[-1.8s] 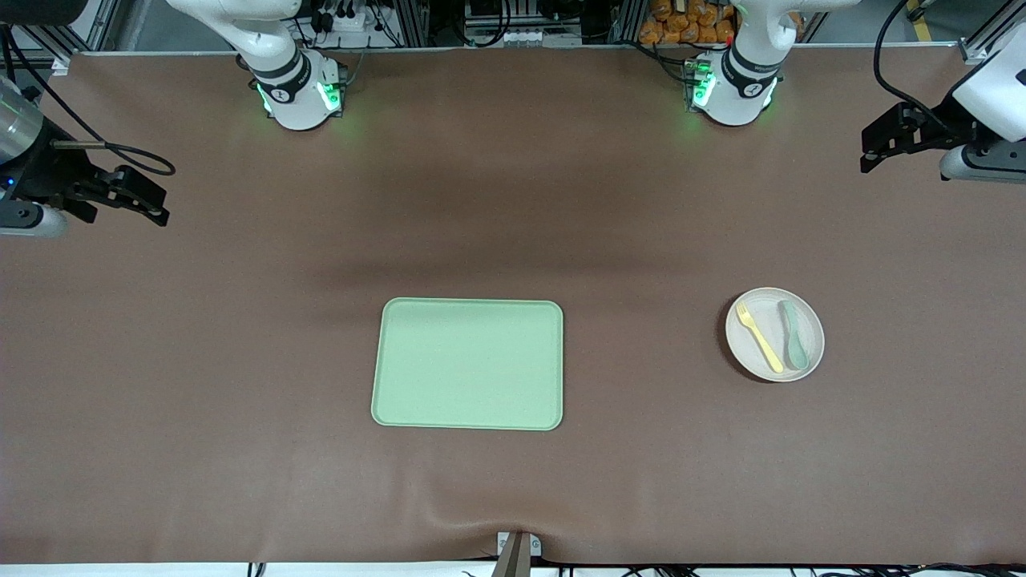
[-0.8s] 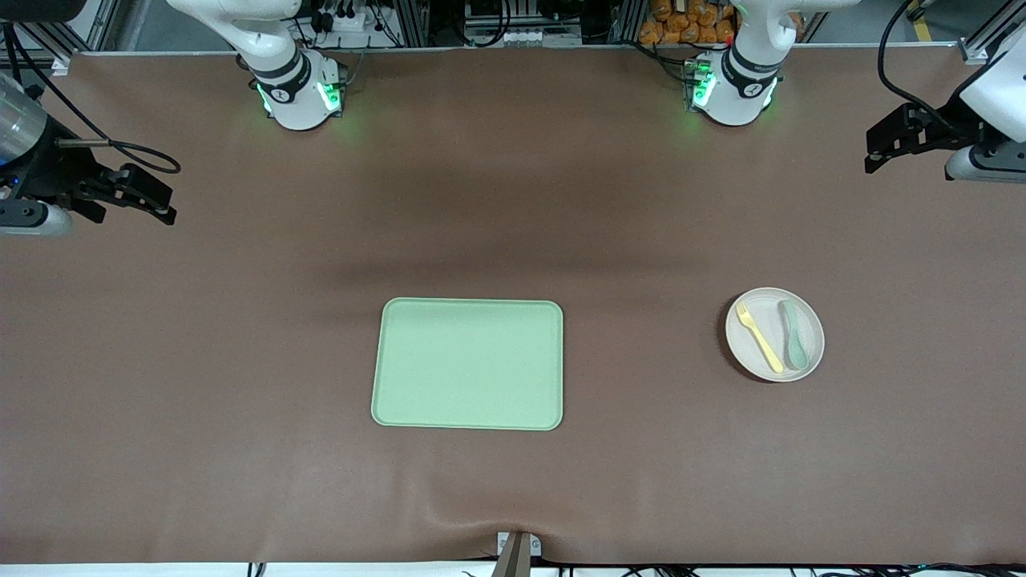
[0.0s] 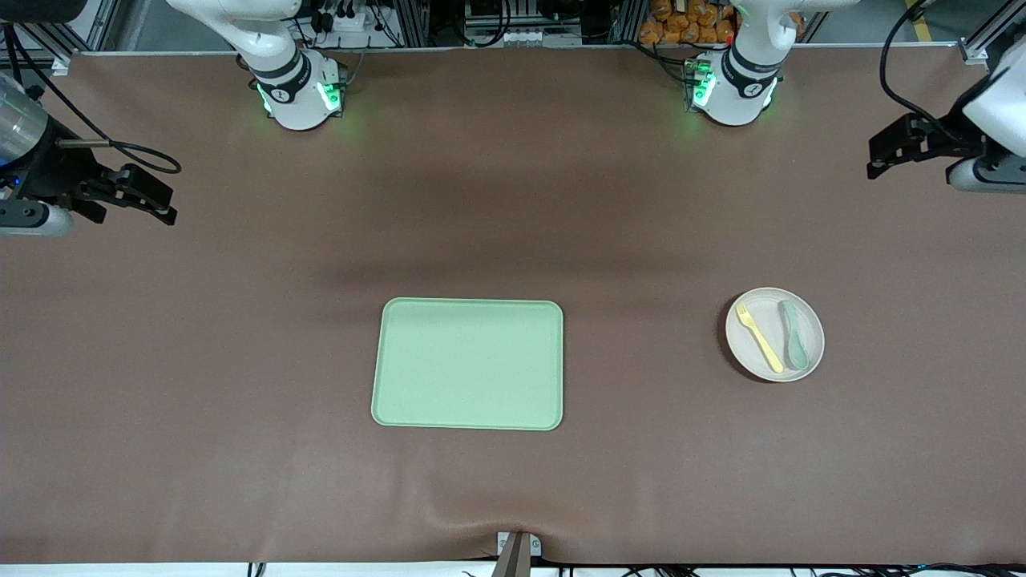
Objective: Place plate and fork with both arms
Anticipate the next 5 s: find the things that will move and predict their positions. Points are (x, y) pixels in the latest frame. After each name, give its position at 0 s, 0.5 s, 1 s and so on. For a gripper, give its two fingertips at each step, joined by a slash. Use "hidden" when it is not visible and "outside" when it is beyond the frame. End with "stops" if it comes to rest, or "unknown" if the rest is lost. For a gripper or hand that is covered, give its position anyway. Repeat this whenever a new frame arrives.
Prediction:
round beige plate: (774, 335) (774, 335) (774, 335) (774, 335) (774, 335) (774, 335) (775, 335) (781, 333) (775, 339) (769, 344) (740, 348)
yellow fork: (760, 338) (760, 338) (760, 338) (760, 338) (760, 338) (760, 338) (760, 338) (772, 333) (765, 339) (758, 345) (728, 349)
grey-green spoon: (794, 333) (794, 333) (794, 333) (794, 333) (794, 333) (794, 333) (794, 333) (801, 333) (797, 339) (792, 345) (764, 351)
robot's left gripper: (872, 174)/(944, 178) (884, 211)/(948, 209) (862, 272)/(915, 267) (837, 316)/(882, 311) (819, 333)/(860, 327) (810, 334)/(851, 328) (804, 330)/(835, 326) (814, 329)/(822, 328) (819, 329)/(821, 329) (819, 336)/(821, 336) (792, 350)/(794, 350)

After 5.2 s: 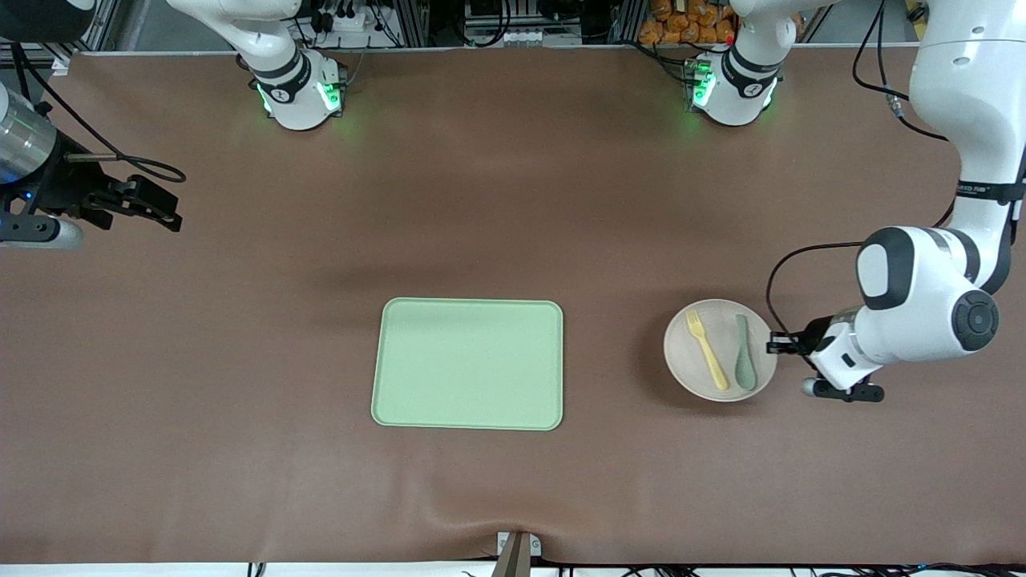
round beige plate: (720, 349) (600, 352) (529, 367) (496, 364) (484, 360) stops
yellow fork: (707, 349) (589, 352) (519, 367) (487, 366) (476, 361) stops
grey-green spoon: (744, 353) (626, 353) (555, 364) (520, 362) (507, 358) stops
robot's left gripper: (767, 349)/(769, 349) (648, 344)/(650, 343) (571, 357)/(573, 357) (536, 355)/(538, 355) (529, 349)/(531, 349) (520, 351)/(526, 350) (510, 363)/(547, 360) (596, 372)/(643, 364) (732, 365)/(782, 350) (796, 306)/(851, 295) (807, 276)/(864, 264)
robot's right gripper: (113, 224)/(177, 225) (113, 224)/(177, 225) (112, 225)/(176, 227) (116, 239)/(178, 242) (142, 259)/(200, 261) (181, 283)/(236, 282) (248, 320)/(301, 313) (353, 360)/(402, 344) (408, 383)/(447, 367) (433, 379)/(466, 366) (451, 372)/(479, 359)

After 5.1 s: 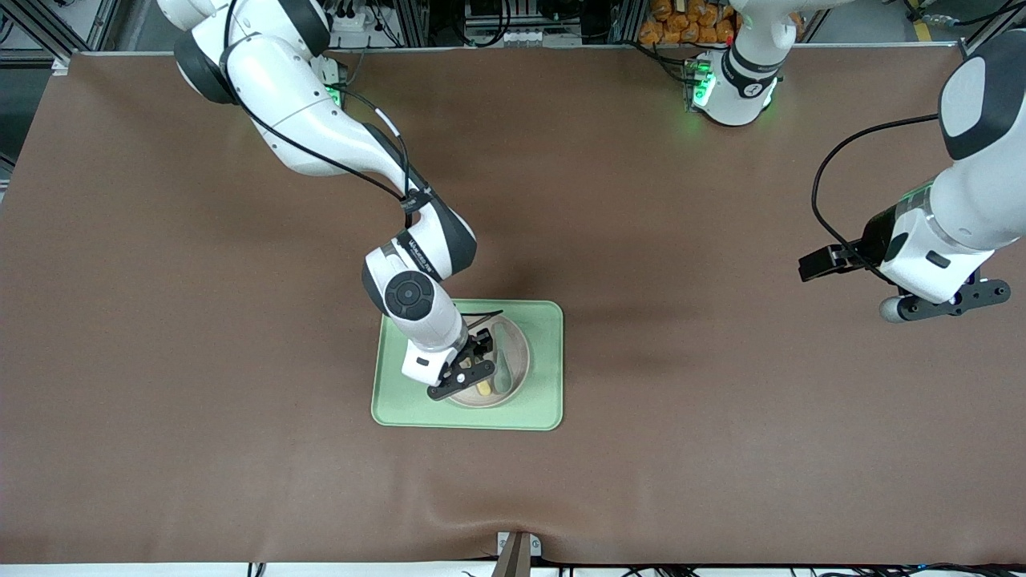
yellow fork: (471, 359) (471, 359) (471, 359) (469, 361) (448, 373) (410, 388) (407, 375) stops
robot's left gripper: (804, 275)/(861, 263) (804, 274)/(862, 264) (825, 262)/(887, 254) (880, 223)/(950, 218) (871, 207)/(941, 205) (856, 204)/(926, 204) (829, 198)/(897, 204) (831, 193)/(900, 202) (831, 193)/(900, 202) (834, 193)/(903, 202) (851, 196)/(920, 202)
robot's right gripper: (453, 370)/(480, 358) (454, 368)/(477, 357) (461, 363)/(477, 356) (468, 362)/(474, 360) (445, 377)/(452, 375) (403, 388)/(410, 388) (403, 374)/(410, 374) (406, 368)/(413, 369) (394, 366)/(419, 367) (336, 364)/(383, 367) (227, 339)/(280, 345)

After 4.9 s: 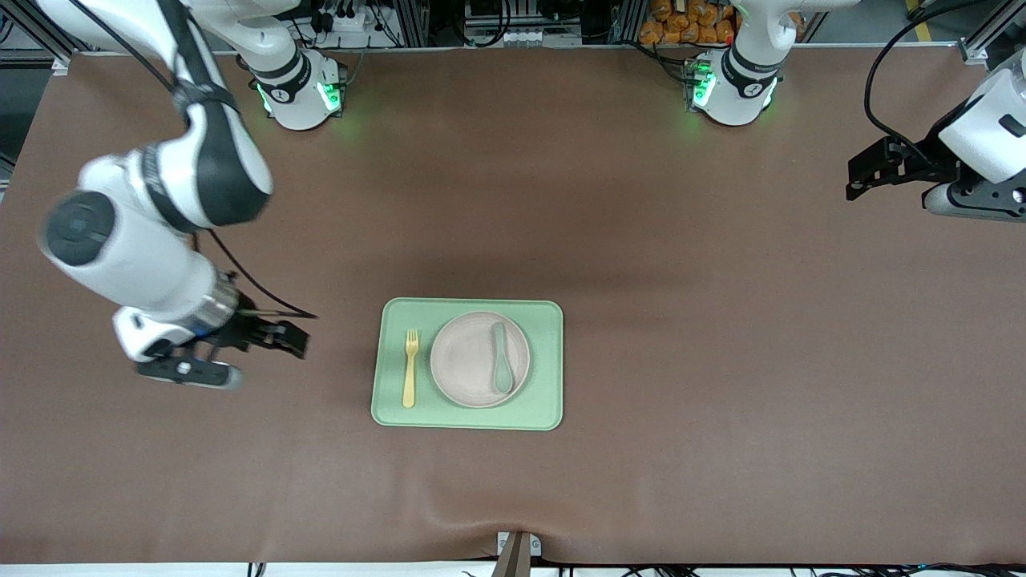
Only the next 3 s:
robot's right gripper: (249, 346)/(301, 353) (109, 269)/(171, 274) (34, 210)/(102, 215) (67, 226)/(133, 228) (80, 239)/(146, 235) (59, 228)/(129, 226) (53, 225)/(124, 223)

